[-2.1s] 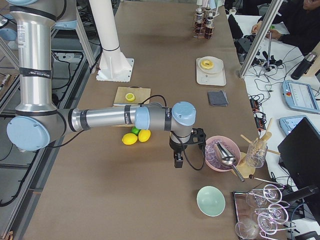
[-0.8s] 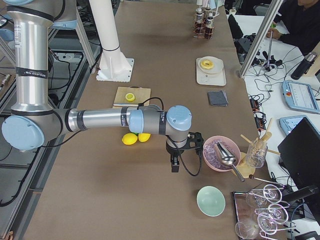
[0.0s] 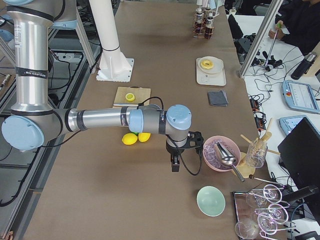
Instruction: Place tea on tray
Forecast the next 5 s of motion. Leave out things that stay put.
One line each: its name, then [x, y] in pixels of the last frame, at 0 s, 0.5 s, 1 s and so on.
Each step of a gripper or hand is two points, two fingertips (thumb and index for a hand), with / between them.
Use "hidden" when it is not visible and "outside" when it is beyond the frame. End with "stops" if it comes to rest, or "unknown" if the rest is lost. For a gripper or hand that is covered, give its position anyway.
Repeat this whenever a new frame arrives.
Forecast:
hand on the left: [282, 25]/[278, 27] [289, 28]/[284, 29] [288, 26]/[283, 27] [284, 25]/[280, 28] [282, 27]/[280, 33] stops
hand on the right: [274, 28]/[270, 32] [293, 23]/[289, 27] [292, 15]/[290, 20] outside outside outside outside outside outside outside outside
robot's left gripper: outside/[178, 2] outside/[178, 2] [183, 2]/[183, 5] [191, 6]/[191, 11] [196, 9]/[195, 14] [198, 11]/[196, 15] stops

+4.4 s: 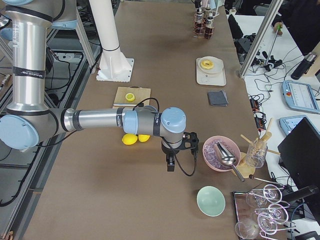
dark tea bottle with white cap: [199, 22] [200, 18] [201, 15] [201, 12] [198, 10] [196, 9] [185, 24] [179, 37] [178, 48] [174, 55] [171, 59]
robot's left gripper: [200, 9]/[198, 14] [200, 11]/[198, 14] [200, 11]/[200, 13] [203, 2]/[203, 3] outside outside [186, 13]/[186, 14] [178, 27]/[178, 29] [179, 37]/[180, 39] [174, 46]/[174, 48] [171, 50]/[170, 52]

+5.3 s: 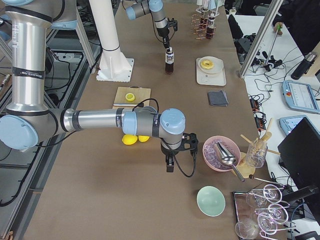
robot's left gripper: [169, 51]/[169, 53] [169, 51]/[169, 54] [169, 47]/[169, 53] [177, 35]/[176, 42] [185, 18]/[182, 25] [184, 8]/[181, 15] [181, 4]/[177, 9] [177, 1]/[174, 5] outside/[174, 2] stops
robot's right gripper: [169, 150]/[170, 168] [169, 150]/[169, 169] [170, 150]/[170, 168] [170, 146]/[170, 165] [174, 136]/[175, 154] [181, 114]/[182, 130] [183, 89]/[183, 102] [180, 74]/[180, 86] [175, 65]/[174, 76] [170, 53]/[168, 62] [170, 47]/[169, 55]

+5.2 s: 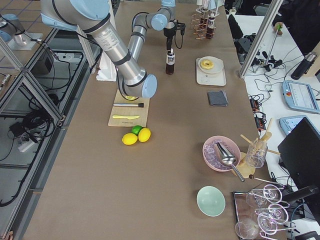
dark tea bottle with white cap: [170, 62] [170, 62] [170, 62] [170, 62] [170, 62] [176, 62] [185, 62] [194, 62] [205, 65] [214, 67] [214, 68]
robot's right gripper: [171, 45]/[169, 53] [170, 43]/[169, 51] [171, 44]/[169, 52] [172, 46]/[171, 54] [171, 49]/[171, 55] [172, 50]/[171, 53] [180, 48]/[179, 50] [199, 49]/[198, 52] [217, 55]/[217, 58] stops

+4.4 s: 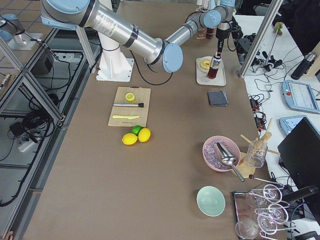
hand on the left: [282, 27]/[280, 34] [282, 27]/[280, 34] [282, 27]/[280, 34] [282, 27]/[280, 34] [283, 26]/[280, 34] [284, 25]/[280, 34] [284, 24]/[280, 33] [284, 25]/[280, 33] [284, 26]/[280, 32] [284, 24]/[281, 30] [286, 21]/[283, 26]
robot's right gripper: [219, 54]/[218, 56] [216, 54]/[216, 57] [217, 57]/[217, 59] [218, 58]/[218, 61] [219, 56]/[219, 63] [216, 52]/[216, 61] [203, 50]/[203, 59] [201, 81]/[206, 91] [200, 124]/[207, 138] [184, 161]/[188, 179] [178, 169]/[179, 188]

